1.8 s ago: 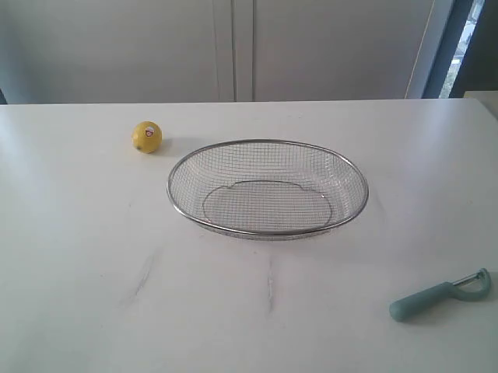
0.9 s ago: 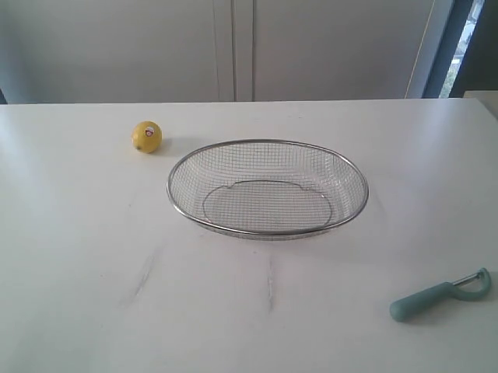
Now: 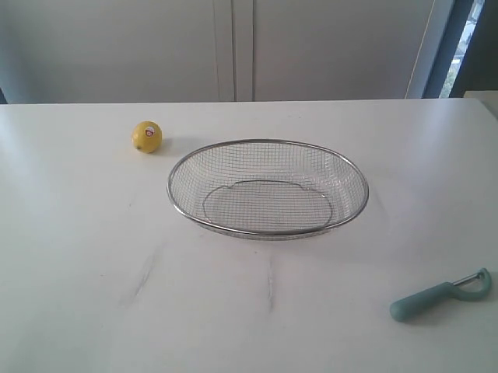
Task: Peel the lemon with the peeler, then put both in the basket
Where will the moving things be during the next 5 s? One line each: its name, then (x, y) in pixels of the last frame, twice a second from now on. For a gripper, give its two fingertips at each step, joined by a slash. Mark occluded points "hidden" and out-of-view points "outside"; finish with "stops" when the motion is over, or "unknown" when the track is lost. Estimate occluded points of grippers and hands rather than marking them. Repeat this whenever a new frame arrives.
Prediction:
teal peeler: (442, 295) (442, 295) (442, 295) (442, 295) (442, 295) (442, 295) (443, 297) (443, 299) (444, 243) (442, 217) (422, 204)
robot's right gripper: outside (450, 294)/(450, 294) (417, 303)/(445, 325) (414, 284)/(435, 309) (413, 293)/(433, 318) (412, 293)/(433, 317) (414, 298)/(435, 321) (418, 303)/(436, 322) (422, 263)/(444, 272) (436, 237)/(456, 233) (405, 229)/(425, 227)

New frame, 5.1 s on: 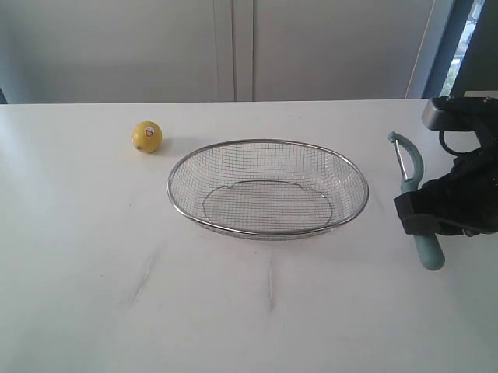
robot's left gripper: outside outside outside outside outside outside outside outside (63, 125)/(65, 126) (116, 105)/(126, 106) (128, 118)/(177, 125)

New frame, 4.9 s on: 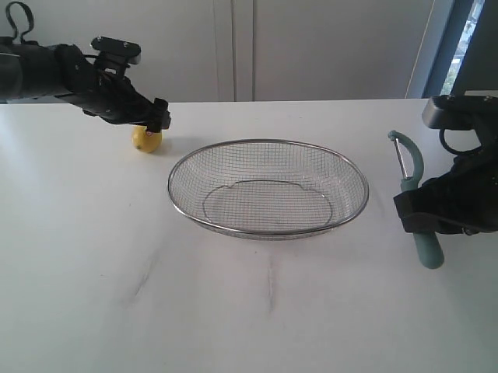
yellow lemon: (147, 137) (147, 137) (147, 137) (147, 137) (140, 135) (134, 133) (131, 136) (133, 146) (136, 150) (140, 155) (132, 173)
robot's left gripper: (121, 115)/(172, 121) (130, 130)/(179, 137) (131, 128)/(179, 135) (132, 139)/(179, 146) (140, 138)/(169, 142) (131, 137)/(160, 143) (126, 139)/(151, 150) (115, 134)/(134, 145) (142, 101)/(145, 117) (125, 153)/(128, 178) (116, 168)/(119, 200)

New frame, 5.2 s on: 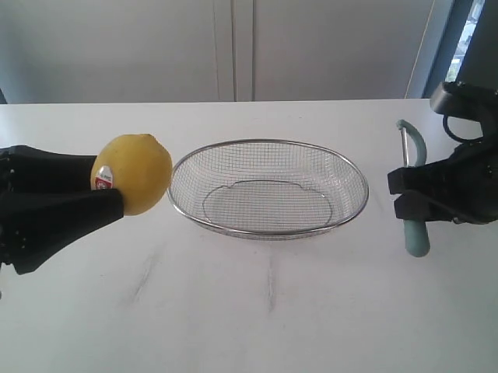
yellow lemon: (132, 174) (137, 163) (162, 166) (182, 170) (187, 181) (187, 181) (187, 181) (184, 179) (180, 176) (182, 174) (182, 168)
teal peeler: (415, 189) (332, 242) (267, 261) (215, 275) (212, 269) (213, 253) (215, 238) (223, 220) (251, 198) (257, 218) (198, 280)
robot's left gripper: (115, 168)/(121, 199) (121, 160)/(129, 185) (150, 140)/(156, 163) (164, 159)/(172, 188) (171, 175)/(179, 200) (171, 175)/(179, 200) (170, 175)/(179, 199) (170, 175)/(179, 199) (166, 172)/(174, 196) (167, 167)/(174, 190) (167, 165)/(174, 187)
robot's right gripper: (396, 211)/(416, 214) (317, 266)/(332, 269) (256, 290)/(272, 293) (195, 288)/(208, 297) (194, 283)/(206, 292) (195, 266)/(208, 275) (197, 254)/(210, 262) (207, 237)/(220, 246) (229, 208)/(240, 216) (270, 250)/(284, 254) (183, 304)/(195, 309)

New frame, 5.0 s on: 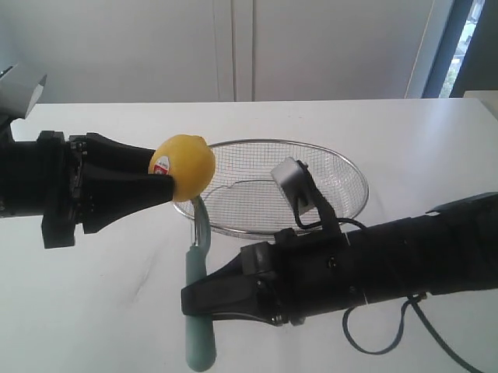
teal peeler: (198, 280) (205, 256) (209, 242) (232, 188) (252, 183) (270, 208) (259, 230) (205, 244) (203, 241) (206, 234) (217, 216)
robot's right gripper: (183, 304)/(195, 309) (187, 277)/(200, 284) (191, 262)/(204, 268) (213, 216)/(224, 224) (267, 182)/(278, 190) (291, 223)/(305, 229) (227, 279)/(239, 286) (189, 262)/(202, 268) (186, 258)/(199, 264) (188, 257)/(201, 262) (194, 242)/(208, 247)

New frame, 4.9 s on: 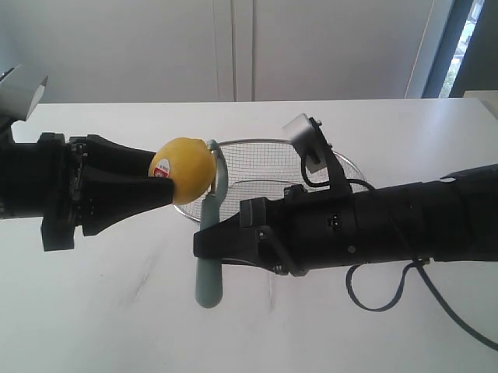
teal peeler: (211, 224) (242, 183) (290, 172) (311, 202) (257, 227) (203, 251) (202, 234) (205, 232) (222, 205) (274, 151) (361, 162)
robot's left gripper: (168, 167)/(174, 189) (168, 167)/(174, 189) (168, 167)/(174, 189) (168, 166)/(174, 189) (168, 165)/(174, 187) (168, 165)/(174, 187) (168, 161)/(174, 182) (168, 162)/(174, 183) (168, 162)/(174, 184) (168, 162)/(174, 184) (155, 146)/(167, 170)
robot's right gripper: (194, 246)/(208, 251) (214, 206)/(227, 213) (273, 179)/(286, 185) (299, 260)/(314, 265) (201, 293)/(215, 297) (186, 273)/(199, 278) (186, 254)/(199, 260) (189, 253)/(203, 258) (203, 225)/(216, 231) (240, 177)/(252, 184) (351, 204)/(369, 204)

